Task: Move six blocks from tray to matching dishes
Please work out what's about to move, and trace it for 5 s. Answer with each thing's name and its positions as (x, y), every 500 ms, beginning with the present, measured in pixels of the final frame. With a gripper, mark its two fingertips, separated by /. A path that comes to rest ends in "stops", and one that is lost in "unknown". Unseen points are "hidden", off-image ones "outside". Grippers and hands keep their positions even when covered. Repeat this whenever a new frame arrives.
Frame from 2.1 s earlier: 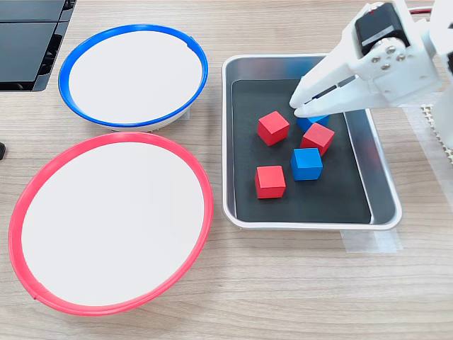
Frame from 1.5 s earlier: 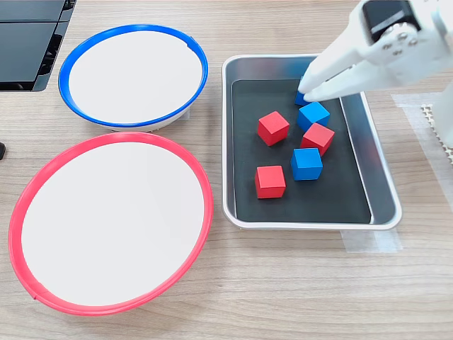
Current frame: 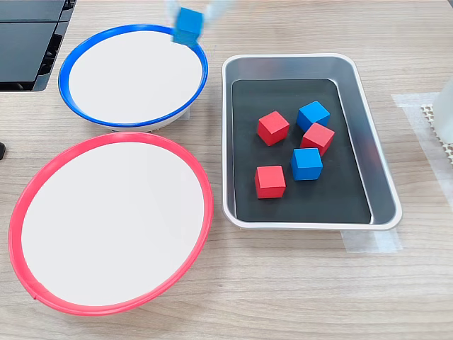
blue block: (188, 27) (125, 86) (132, 90) (132, 90) (132, 88) (131, 86) stops
blue block: (313, 117) (313, 117) (313, 117) (314, 117) (245, 113) (171, 108) (127, 106) stops
red block: (273, 128) (273, 128) (273, 128) (273, 128) (273, 128) (273, 128) (273, 128) (264, 124) (201, 134) (127, 225) (115, 253)
gripper: (206, 39)/(205, 39) (156, 82)/(132, 80) (312, 79)/(299, 86) (317, 112)/(301, 123) (241, 58)/(240, 58) (177, 91)/(153, 95) (274, 90)/(262, 97) (283, 124)/(270, 136) (193, 128)/(191, 128) (193, 165)/(175, 173) (310, 93)/(304, 99)

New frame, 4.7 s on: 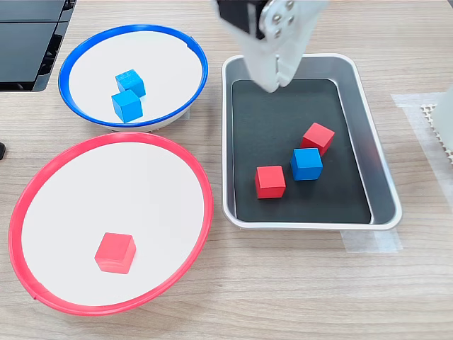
red block: (115, 253) (115, 253) (115, 253) (115, 253) (115, 253) (109, 254) (105, 255) stops
red block: (317, 140) (318, 141) (312, 139) (273, 125) (208, 137) (131, 204) (125, 216) stops
red block: (270, 182) (270, 182) (270, 182) (270, 182) (270, 182) (270, 182) (270, 182) (270, 182) (270, 182) (271, 179) (197, 180)
blue block: (306, 164) (306, 164) (307, 165) (309, 170) (310, 175) stops
gripper: (269, 101)/(267, 102) (312, 105)/(301, 117) (311, 124)/(301, 137) (316, 139)/(310, 149) (205, 127)/(203, 128) (183, 167)/(168, 173) (291, 133)/(282, 142) (279, 160)/(267, 169) (278, 170)/(251, 182) (283, 188)/(263, 195) (246, 162)/(244, 162)

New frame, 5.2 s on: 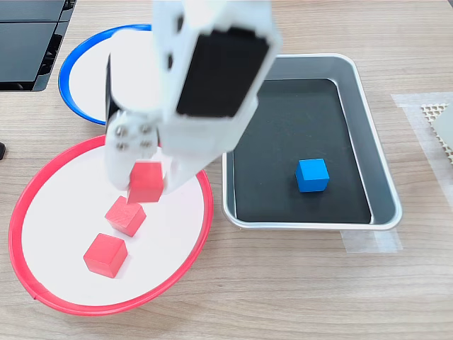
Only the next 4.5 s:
red block: (146, 182) (146, 227) stops
blue block: (312, 175) (312, 175) (312, 175) (312, 175) (304, 150) (224, 98) (140, 84) (145, 88) stops
gripper: (170, 179)/(168, 179) (222, 167)/(215, 168) (325, 126)/(302, 131) (323, 156)/(297, 158) (320, 178)/(316, 179) (206, 65)/(204, 65) (150, 65)/(132, 59) (280, 59)/(280, 59) (308, 97)/(308, 96) (305, 94)/(305, 94)

